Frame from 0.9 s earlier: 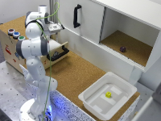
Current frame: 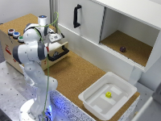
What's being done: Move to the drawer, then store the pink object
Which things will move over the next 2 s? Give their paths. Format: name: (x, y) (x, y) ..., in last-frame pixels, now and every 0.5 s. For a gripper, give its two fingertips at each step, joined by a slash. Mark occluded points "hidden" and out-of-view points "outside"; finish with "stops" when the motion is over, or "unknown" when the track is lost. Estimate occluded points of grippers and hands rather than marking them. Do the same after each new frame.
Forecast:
gripper: (48, 46)/(45, 47) (49, 44)/(44, 46) (49, 39)/(41, 43) (44, 34)/(36, 37) (35, 26)/(27, 29)

